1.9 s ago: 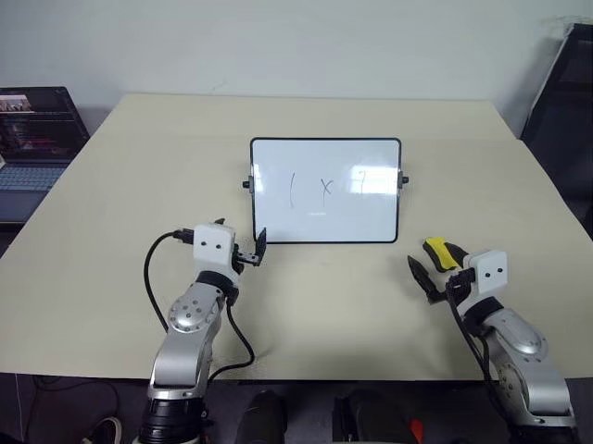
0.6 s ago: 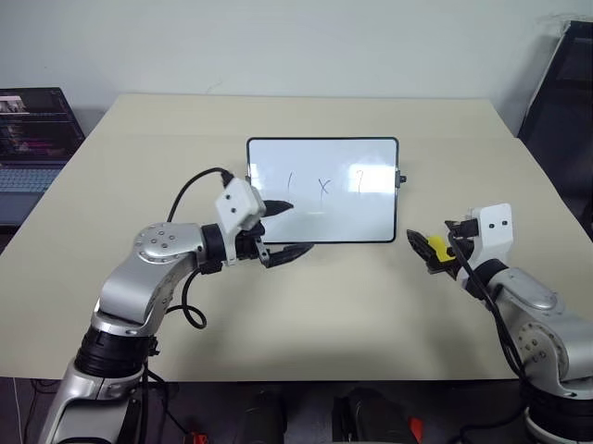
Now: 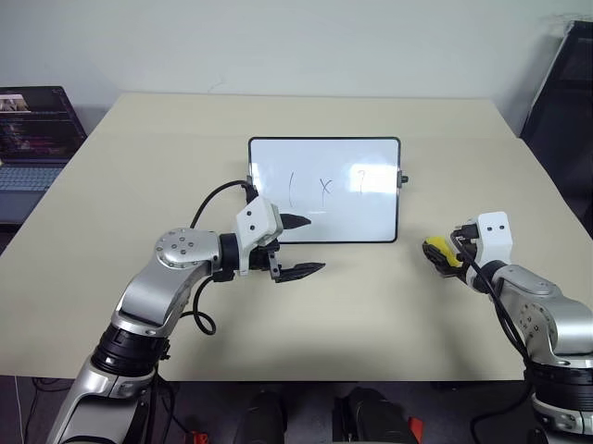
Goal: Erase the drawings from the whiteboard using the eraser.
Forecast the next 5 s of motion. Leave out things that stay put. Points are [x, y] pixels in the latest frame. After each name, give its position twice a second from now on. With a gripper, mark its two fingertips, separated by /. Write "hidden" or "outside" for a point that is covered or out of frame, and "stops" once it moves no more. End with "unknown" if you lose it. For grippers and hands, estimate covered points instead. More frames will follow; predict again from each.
yellow and black eraser: [439, 253] [439, 253] [440, 251] [409, 265] [383, 233] [374, 172] [365, 183] [361, 182] [362, 194] [364, 175] [360, 201]
left gripper: [311, 222]/[326, 265] [317, 221]/[332, 265] [309, 228]/[327, 268] [275, 224]/[304, 253] [264, 213]/[295, 239] [294, 191]/[322, 218] [296, 188]/[325, 215] [297, 187]/[328, 213] [299, 189]/[329, 216] [301, 192]/[331, 218] [298, 198]/[328, 224]
right gripper: [423, 244]/[451, 236] [422, 247]/[448, 238] [427, 249]/[448, 243] [392, 264]/[414, 258] [363, 229]/[386, 223] [359, 171]/[382, 163] [354, 185]/[374, 175] [354, 188]/[372, 176] [355, 199]/[372, 187] [356, 180]/[373, 168] [352, 207]/[369, 194]

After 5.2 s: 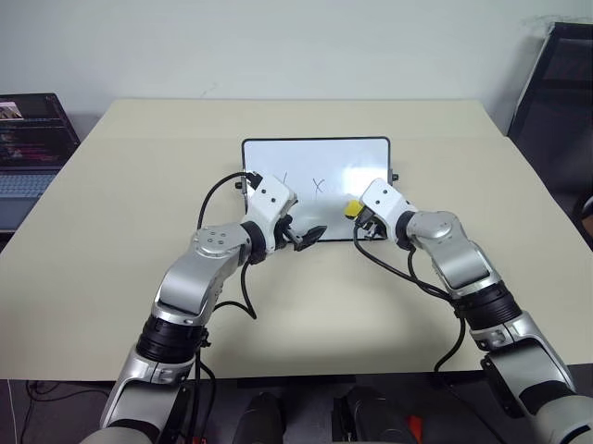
yellow and black eraser: [358, 212] [355, 177] [349, 229] [334, 198] [325, 199] [332, 190] [334, 195] [333, 187] [332, 177] [330, 185] [333, 188]
left gripper: [297, 201]/[327, 227] [260, 207]/[292, 229] [233, 216]/[269, 232] [242, 204]/[278, 221] [248, 199]/[284, 217] [250, 200]/[285, 218] [253, 203]/[288, 221] [256, 206]/[291, 224] [259, 207]/[293, 225] stops
right gripper: [351, 217]/[368, 204] [338, 179]/[359, 166] [330, 230]/[351, 218] [318, 199]/[338, 186] [315, 204]/[330, 188] [324, 197]/[338, 181] [327, 202]/[339, 187] [326, 195]/[339, 179] [326, 185]/[339, 170] [323, 192]/[337, 177] [322, 193]/[338, 177]

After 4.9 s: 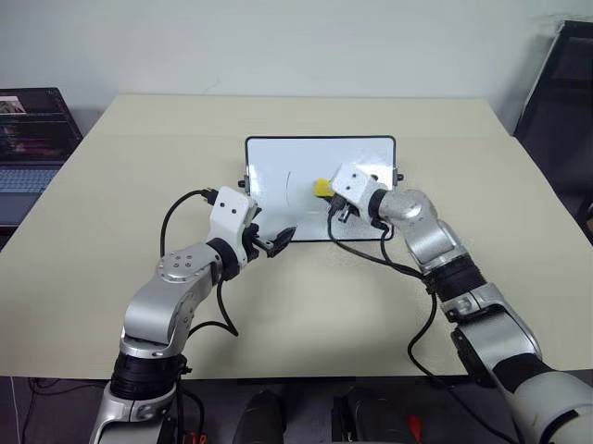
yellow and black eraser: [329, 191] [330, 189] [326, 192] [312, 182] [304, 188] [297, 186] [297, 204] [301, 170] [298, 205] [364, 176] [431, 231]
left gripper: [261, 209]/[296, 227] [248, 208]/[284, 224] [232, 207]/[270, 220] [222, 208]/[262, 221] [233, 213]/[271, 228] [242, 217]/[278, 233] [243, 219]/[279, 235] [243, 220]/[280, 236] [244, 220]/[281, 235] [268, 214]/[303, 233] [346, 220]/[362, 258]
right gripper: [322, 197]/[335, 182] [318, 194]/[334, 178] [313, 195]/[330, 179] [299, 188]/[316, 171] [296, 195]/[308, 178] [293, 194]/[301, 177] [296, 214]/[298, 195] [296, 178]/[296, 158] [296, 214]/[300, 193] [355, 181]/[369, 163] [420, 231]/[442, 225]

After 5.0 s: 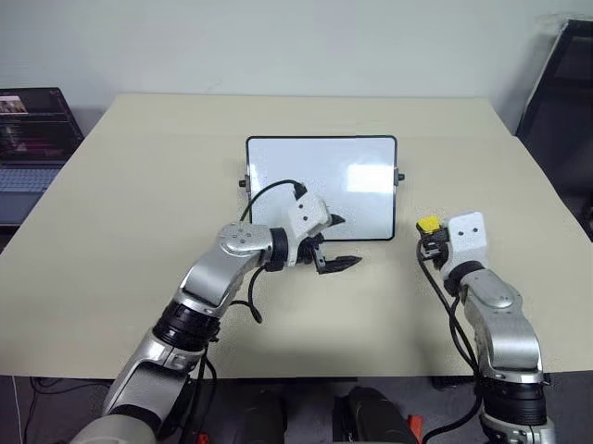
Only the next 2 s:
yellow and black eraser: [431, 231] [431, 238] [433, 241] stops
left gripper: [346, 220]/[362, 258] [349, 228]/[361, 267] [354, 230]/[365, 270] [284, 236]/[310, 257] [215, 241]/[256, 243]
right gripper: [420, 231]/[442, 225] [420, 232]/[442, 228] [420, 232]/[447, 228] [415, 243]/[449, 238] [410, 253]/[452, 248]

